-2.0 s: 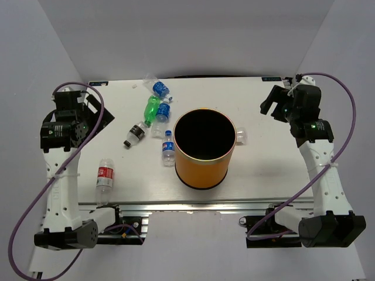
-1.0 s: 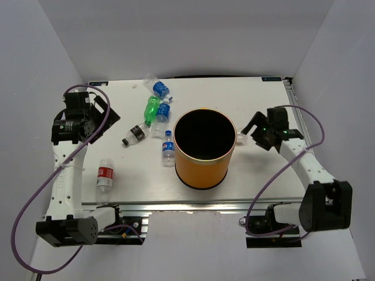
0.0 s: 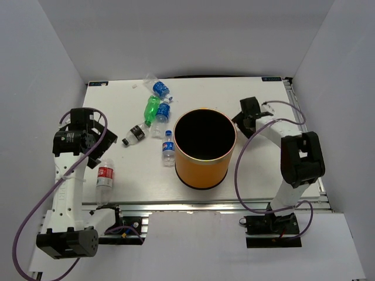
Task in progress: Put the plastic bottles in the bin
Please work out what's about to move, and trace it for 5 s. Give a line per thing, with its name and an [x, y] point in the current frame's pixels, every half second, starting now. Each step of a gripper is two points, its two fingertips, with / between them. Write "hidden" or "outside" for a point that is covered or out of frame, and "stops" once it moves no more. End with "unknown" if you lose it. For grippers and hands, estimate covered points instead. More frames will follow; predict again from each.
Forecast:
orange-label bottle with yellow cap: hidden [236, 67] [203, 150] [196, 153] [195, 153] [199, 154] [205, 156] stops
red-label bottle: [105, 183] [105, 183] [105, 183] [105, 183] [103, 169] [94, 162] [83, 158] [79, 159] [80, 160] [82, 158] [90, 146]
robot's left gripper: [99, 160]/[114, 142] [94, 180]/[103, 160] [97, 185]/[106, 166] [101, 193]/[111, 175] [106, 193]/[118, 177] [106, 129]/[107, 128] [98, 106]/[112, 88] [75, 153]/[84, 134] [63, 169]/[72, 151] [70, 163]/[78, 146] [86, 157]/[90, 150]
robot's right gripper: [236, 123]/[246, 133] [241, 48]/[257, 51] [203, 110]/[216, 95] [221, 95]/[238, 84] [229, 96]/[246, 86] [240, 96]/[260, 86] [241, 97]/[261, 89] [236, 97]/[255, 90] [227, 101]/[244, 94] [223, 102]/[239, 95] [225, 102]/[240, 94]

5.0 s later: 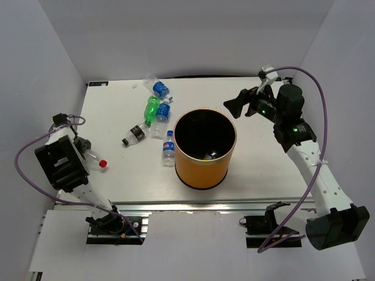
red-label bottle: [86, 154] [141, 92] [205, 146] [209, 148] [209, 148] [209, 148] [209, 148] [209, 148] [209, 147] [203, 144] [205, 145]
black-label bottle: [136, 133] [136, 133] [136, 133] [136, 133] [136, 133] [139, 138] [139, 138] [154, 95] [200, 111] hidden hidden
robot's left gripper: [85, 158]/[89, 152] [158, 77]/[168, 73] [187, 109]/[205, 113] [139, 105]/[161, 115] [124, 112]/[140, 117] [132, 130]/[145, 133] [139, 135]/[146, 135] [124, 73]/[136, 72] [198, 101]/[213, 109] [148, 111]/[168, 107] [162, 153]/[178, 150]
robot's right gripper: [224, 102]/[240, 94] [230, 100]/[248, 92] [233, 103]/[251, 97] [231, 104]/[248, 98] [230, 104]/[247, 98] [230, 106]/[247, 99] [233, 106]/[251, 99] [235, 106]/[253, 99] [236, 107]/[254, 101] [234, 107]/[251, 102] [232, 108]/[250, 103]

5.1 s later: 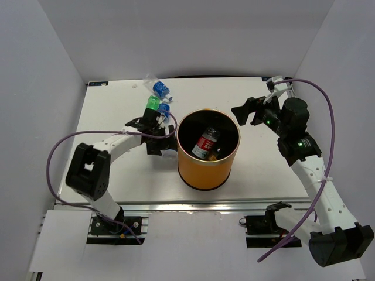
orange bin: [208, 149] [216, 150] stops
red-label bottle: [205, 145] [213, 146] stops
small bottle with blue cap: [169, 148] [175, 144] [179, 93] [215, 131] [227, 153] [226, 155] [226, 155] [226, 155] [227, 154] [230, 153] [230, 153]
blue-label bottle with white cap: [162, 118] [162, 118] [162, 118] [162, 118] [162, 118] [166, 114] [167, 106] [180, 89] [205, 108] [221, 148] [219, 145]
robot's left gripper: [162, 154]/[178, 151] [174, 151]/[181, 150] [177, 101]/[189, 100] [197, 118]/[215, 126] [159, 95]/[178, 93] [159, 115]/[175, 115] [160, 126]/[172, 125] [177, 92]/[191, 94] [200, 130]/[217, 135] [170, 95]/[191, 94] [137, 104]/[152, 98]
robot's right gripper: [232, 108]/[250, 103] [232, 108]/[250, 102] [235, 109]/[253, 103] [236, 108]/[254, 103] [237, 108]/[255, 103] [238, 110]/[257, 104] [239, 109]/[259, 104] [240, 109]/[259, 103] [241, 111]/[260, 106] stops

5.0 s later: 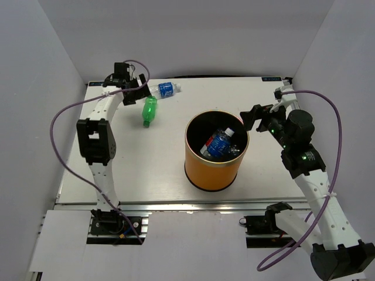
green bottle: [149, 111] [151, 110] [166, 100] [207, 116] [202, 137] stops
blue-label bottle with white cap: [161, 91] [161, 91] [161, 91] hidden hidden [161, 91] [161, 91] [161, 91] [159, 87] [158, 84] [166, 73]
robot's left gripper: [136, 102]/[152, 96] [149, 109]/[156, 107] [165, 70]/[175, 70] [204, 95]/[218, 105] [210, 100]/[226, 110] [162, 77]/[177, 68] [167, 106]/[174, 92] [161, 104]/[160, 88] [158, 96]/[154, 81] [157, 90]/[154, 81] [150, 48]/[153, 38]
robot's right gripper: [241, 112]/[261, 107] [243, 111]/[263, 106] [245, 110]/[265, 105] [245, 109]/[265, 106] [246, 109]/[266, 106] [246, 109]/[267, 107] [251, 106]/[272, 105] [251, 108]/[273, 106] [251, 109]/[272, 108] [251, 111]/[272, 110] [252, 106]/[273, 104]

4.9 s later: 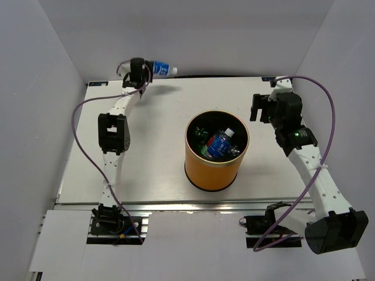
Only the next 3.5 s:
orange bin: [216, 150] [216, 150] [216, 150] [202, 146] [180, 139] [174, 136] stops
red-label bottle: [211, 144] [211, 144] [211, 144] hidden hidden [169, 130] stops
blue-label bottle with white cap: [219, 145] [219, 145] [219, 145] hidden hidden [176, 129] stops
green bottle: [202, 138] [202, 138] [202, 138] hidden hidden hidden hidden [157, 129]
blue-label bottle with white cap: [154, 68] [194, 87] [234, 107] [222, 126] [198, 126] [191, 122] stops
robot's left gripper: [152, 72]/[153, 62] [189, 31]/[199, 31] [223, 108]/[235, 115] [217, 123]/[230, 128] [176, 119]/[197, 121] [178, 103]/[202, 105] [122, 78]/[140, 69] [121, 103]/[135, 91]
robot's right gripper: [252, 108]/[273, 107] [255, 102]/[276, 103] [261, 99]/[283, 103] [264, 109]/[284, 114] [260, 110]/[280, 114] [233, 104]/[249, 106] [207, 97]/[221, 99] [204, 101]/[218, 103]

